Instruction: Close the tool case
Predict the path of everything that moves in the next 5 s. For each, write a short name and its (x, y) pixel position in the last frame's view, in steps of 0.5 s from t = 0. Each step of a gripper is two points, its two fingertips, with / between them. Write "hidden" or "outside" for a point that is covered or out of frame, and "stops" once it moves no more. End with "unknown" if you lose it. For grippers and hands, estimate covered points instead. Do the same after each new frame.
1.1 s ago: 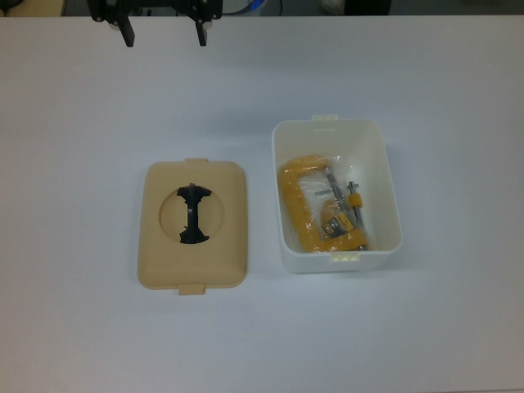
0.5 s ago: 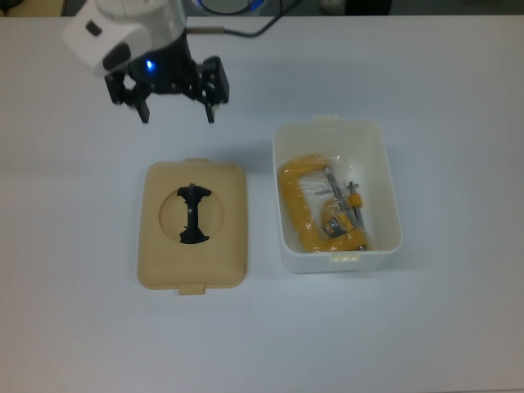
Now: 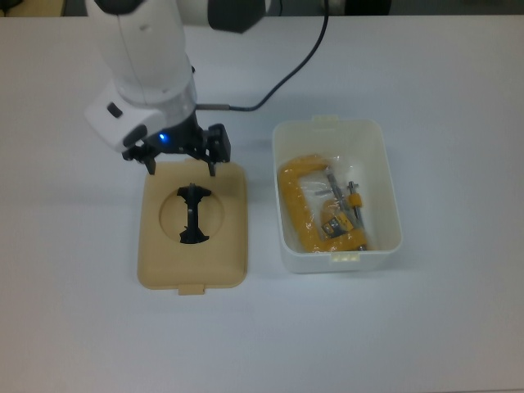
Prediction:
tan case lid with black handle: (193, 224) (193, 224) (193, 224) (193, 224) (188, 224) (181, 203) (184, 170) (223, 166) (277, 162) (305, 161) (319, 173)
gripper: (157, 172)/(212, 173) (174, 195)/(226, 196) (174, 200)/(225, 201) (181, 204)/(211, 205) (190, 205)/(196, 205) (166, 175)/(172, 175) (172, 139)/(179, 139) (222, 136)/(229, 136) (274, 132)/(281, 132) (305, 131)/(311, 131) (320, 146)/(326, 145)

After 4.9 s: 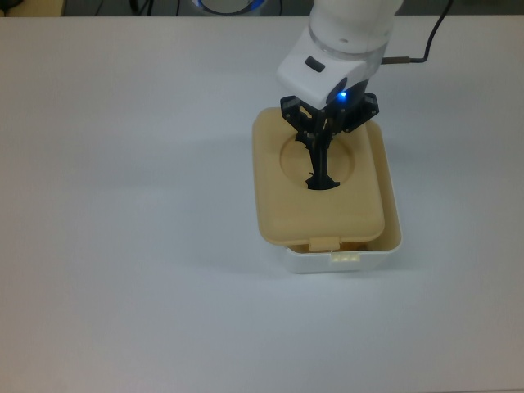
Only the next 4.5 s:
tan case lid with black handle: (317, 174) (330, 173) (334, 175) stops
gripper: (317, 145)/(324, 145) (330, 145)/(337, 145) (326, 155)/(349, 155) (312, 148)/(368, 148) (289, 99)/(349, 99) (207, 36)/(272, 35) (142, 25)/(208, 26) (126, 24)/(191, 27) stops

